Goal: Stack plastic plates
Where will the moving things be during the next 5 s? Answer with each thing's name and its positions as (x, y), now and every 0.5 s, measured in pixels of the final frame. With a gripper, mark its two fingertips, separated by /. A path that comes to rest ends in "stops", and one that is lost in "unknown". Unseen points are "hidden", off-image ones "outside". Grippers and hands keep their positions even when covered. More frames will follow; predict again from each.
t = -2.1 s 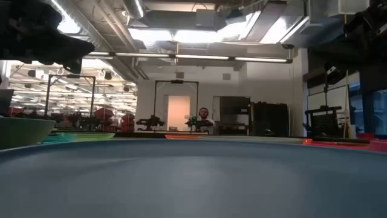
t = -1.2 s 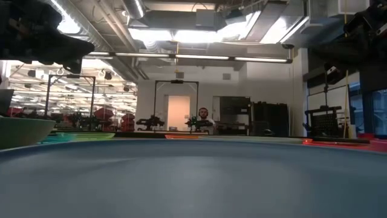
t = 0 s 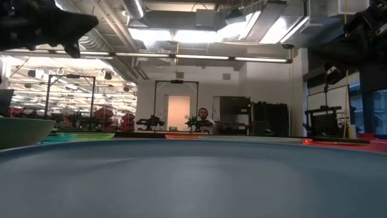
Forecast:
green plate: (13, 133) (13, 133) (13, 133) (13, 133) (13, 133) (13, 133) (11, 133) (9, 133) (20, 117) (35, 94) (34, 113)
blue plate: (193, 180) (193, 180) (193, 180) (193, 180) (193, 180) (193, 180) (193, 180) (193, 180) (213, 180) (241, 180) (248, 180)
robot's left gripper: (97, 19)/(96, 18) (107, 33)/(106, 32) (113, 31)/(112, 30) (112, 25)/(112, 25) (113, 13)/(113, 12) stops
robot's right gripper: (315, 37)/(314, 38) (308, 29)/(308, 30) (268, 30)/(267, 31) (197, 34)/(197, 34) (124, 46)/(127, 49) (65, 82)/(78, 94) (35, 109)/(54, 119) (27, 114)/(47, 127) (33, 119)/(47, 128) (44, 122)/(45, 122) (71, 111)/(71, 111)

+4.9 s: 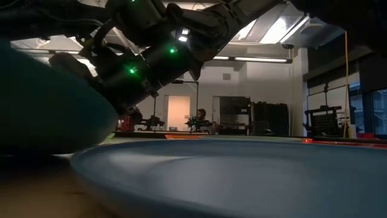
green plate: (33, 108) (34, 128) (36, 139) (40, 139) (50, 128) (75, 111) (168, 25) (226, 62) (270, 94) (266, 128) (259, 137)
blue plate: (248, 180) (248, 180) (248, 180) (249, 180) (259, 180) (263, 180) (263, 180) (263, 180) (261, 181) (261, 181) (257, 183)
robot's left gripper: (113, 14)/(113, 13) (113, 14)/(113, 14) (113, 15)/(113, 14) (114, 17)/(114, 16) (114, 18)/(114, 17) (114, 18)/(114, 17) (113, 15)/(113, 14) (113, 14)/(113, 13) (113, 14)/(113, 13) (113, 14)/(113, 13) (123, 20)/(123, 19)
robot's right gripper: (66, 117)/(67, 117) (77, 106)/(79, 106) (81, 124)/(93, 123) (83, 128)/(87, 127) (93, 101)/(93, 101) (108, 67)/(108, 67) (132, 28)/(132, 28) (181, 15)/(181, 15) (230, 42)/(230, 42) (237, 80)/(237, 80) (235, 107)/(234, 109)

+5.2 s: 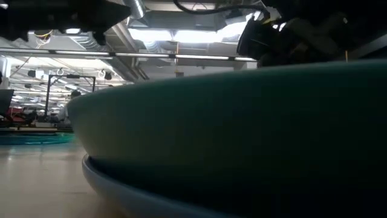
green plate: (257, 136) (257, 136) (257, 136) (257, 136) (242, 135) (230, 134) (224, 133) stops
blue plate: (255, 184) (255, 184) (255, 184) (255, 184) (242, 187) (231, 189) (225, 190) stops
opaque pink plate: hidden hidden hidden hidden hidden hidden hidden hidden (317, 21) (297, 26) (266, 39)
robot's left gripper: (134, 12)/(134, 11) (168, 6)/(168, 5) outside outside stops
robot's right gripper: (239, 100)/(236, 106) (332, 68)/(311, 81) outside outside outside outside outside outside (297, 23)/(297, 23) (263, 33)/(263, 34) (260, 51)/(260, 51)

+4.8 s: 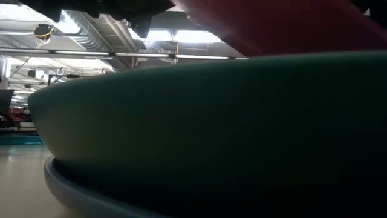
opaque pink plate: (281, 30) (242, 51) hidden hidden hidden (266, 56) hidden (278, 67) hidden hidden hidden
robot's right gripper: (262, 46)/(261, 47) (261, 55)/(261, 55) (264, 84)/(263, 85) (270, 62)/(265, 71) (304, 94)/(296, 94) (299, 130)/(291, 124) (293, 143)/(286, 137) (290, 141)/(290, 140) (283, 124)/(282, 124) (270, 77)/(270, 77) (301, 24)/(301, 24)

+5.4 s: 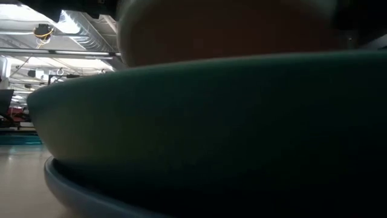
pale grey-green plate: (236, 39) (254, 43) (259, 52) hidden hidden hidden hidden hidden hidden hidden hidden
robot's right gripper: outside outside outside outside/(351, 0) outside/(345, 15) outside/(368, 61) outside/(376, 105) outside/(384, 139) (382, 145)/(381, 144) (359, 137)/(358, 137) (308, 86)/(308, 86)

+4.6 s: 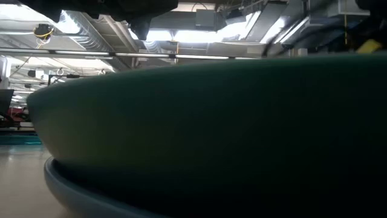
translucent pink plate: hidden hidden (247, 47) (253, 61) hidden hidden hidden hidden hidden hidden hidden
robot's left gripper: (176, 2)/(175, 1) (176, 2)/(175, 1) (176, 2)/(176, 1) (176, 2)/(176, 1) (177, 0)/outside (174, 32)/(172, 28) (116, 85)/(116, 83) (71, 121)/(73, 121) (63, 130)/(65, 133) (52, 135)/(54, 139) (54, 136)/(54, 136)
robot's right gripper: (351, 131)/(350, 131) (300, 73)/(300, 73) (302, 15)/(302, 15) (328, 62)/(328, 62) (345, 84)/(307, 97) (310, 84)/(280, 89) (304, 80)/(276, 81) (303, 82)/(276, 83) (303, 83)/(276, 84) (300, 86)/(275, 86) (300, 76)/(274, 79)

